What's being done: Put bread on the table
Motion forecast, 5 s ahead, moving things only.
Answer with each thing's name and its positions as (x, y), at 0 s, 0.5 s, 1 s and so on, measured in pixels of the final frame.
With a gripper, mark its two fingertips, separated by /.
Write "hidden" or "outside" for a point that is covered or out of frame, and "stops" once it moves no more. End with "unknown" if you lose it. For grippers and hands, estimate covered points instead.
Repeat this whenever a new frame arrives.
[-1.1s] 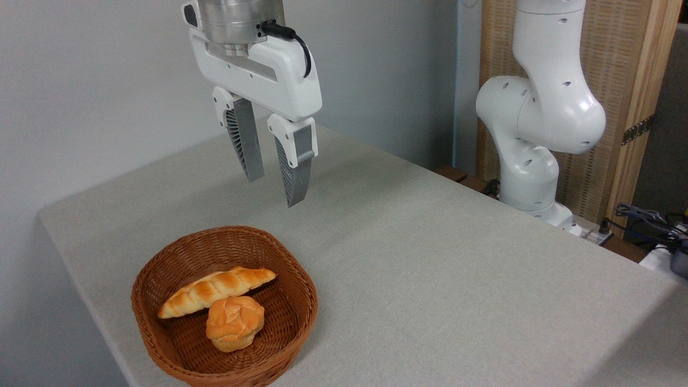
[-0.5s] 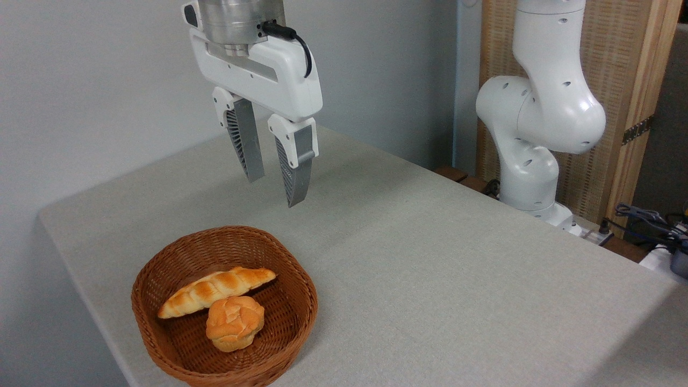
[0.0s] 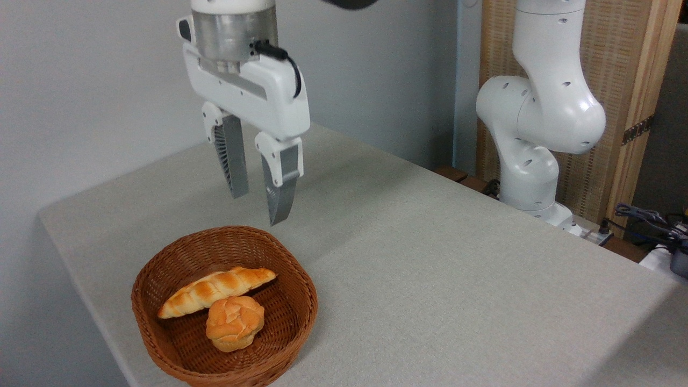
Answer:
robot gripper: (241, 195)/(278, 223) (225, 225)/(258, 256) (217, 242)/(244, 273) (218, 252)/(243, 283) (222, 257)/(243, 288) (226, 263)/(244, 293) (226, 269)/(244, 299) (226, 272)/(243, 299) (226, 272)/(240, 295) (225, 273)/(234, 289) (221, 267)/(230, 283)

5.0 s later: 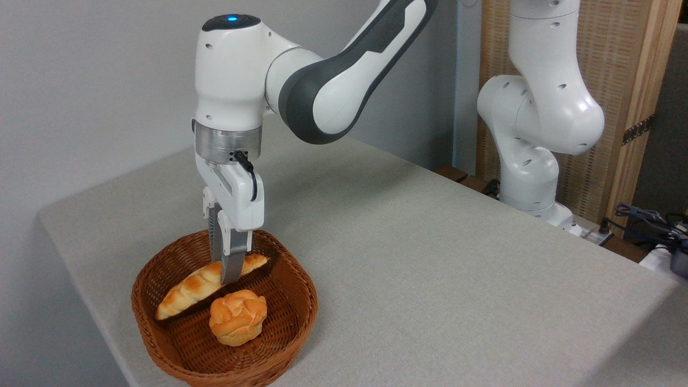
long braided bread: (209, 283) (216, 268) (258, 249) (300, 230) (342, 212) (350, 220) (365, 234) stops
robot gripper: (221, 267)/(230, 283) (228, 248)/(238, 263) (266, 229)/(277, 243) (305, 210)/(316, 222) (343, 191)/(356, 201) (339, 192)/(359, 205) (320, 185)/(356, 203) (273, 162)/(312, 186) (251, 165)/(289, 189) stops

